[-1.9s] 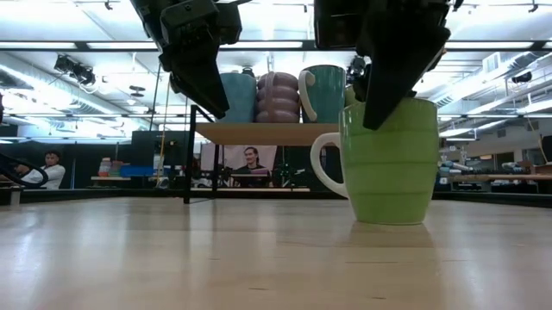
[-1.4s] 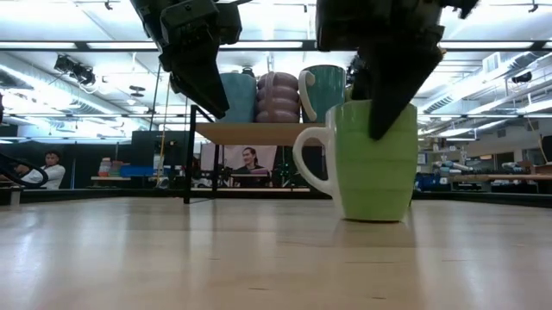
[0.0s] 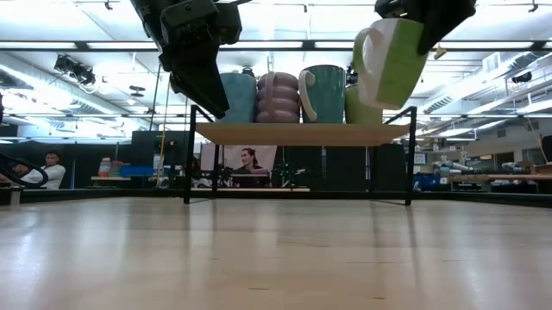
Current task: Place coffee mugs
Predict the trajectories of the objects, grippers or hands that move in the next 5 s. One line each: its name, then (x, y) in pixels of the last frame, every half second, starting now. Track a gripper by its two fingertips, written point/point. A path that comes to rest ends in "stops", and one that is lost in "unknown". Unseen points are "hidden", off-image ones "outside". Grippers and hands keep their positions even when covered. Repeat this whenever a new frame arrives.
green and white mug: (391, 64) (382, 77) (379, 90) (377, 94) (375, 98) (373, 99) (370, 100) stops
robot's left gripper: (223, 117)/(226, 110) (223, 116)/(227, 109) (224, 116)/(228, 109) (224, 116)/(228, 109) (225, 115)/(229, 108) (225, 115)/(229, 108) (225, 115)/(229, 108) (225, 115)/(229, 108) (232, 111)/(236, 102) (235, 108)/(239, 99) (243, 55)/(244, 38)
robot's right gripper: (417, 55)/(414, 56) (403, 73)/(401, 73) (399, 86)/(397, 86) (397, 94)/(394, 94) (393, 95)/(390, 94) (387, 93)/(381, 92) (383, 91)/(375, 90) (379, 92)/(371, 90) (378, 91)/(370, 88) (375, 79)/(368, 75) (373, 32)/(368, 29)

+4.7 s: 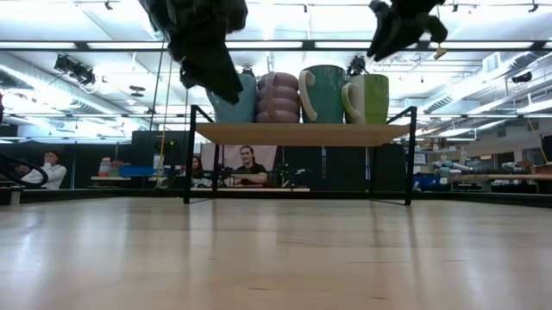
robot's left gripper: (237, 103)/(240, 92) (230, 5)/outside (169, 0)/outside (128, 34)/(113, 18) (129, 54)/(114, 41) (136, 68)/(122, 55) stops
robot's right gripper: (374, 64)/(367, 60) (379, 13)/(376, 13) outside outside/(387, 8) (396, 22)/(391, 31) (409, 44)/(404, 52) (420, 64)/(414, 72) (422, 86)/(416, 92) stops

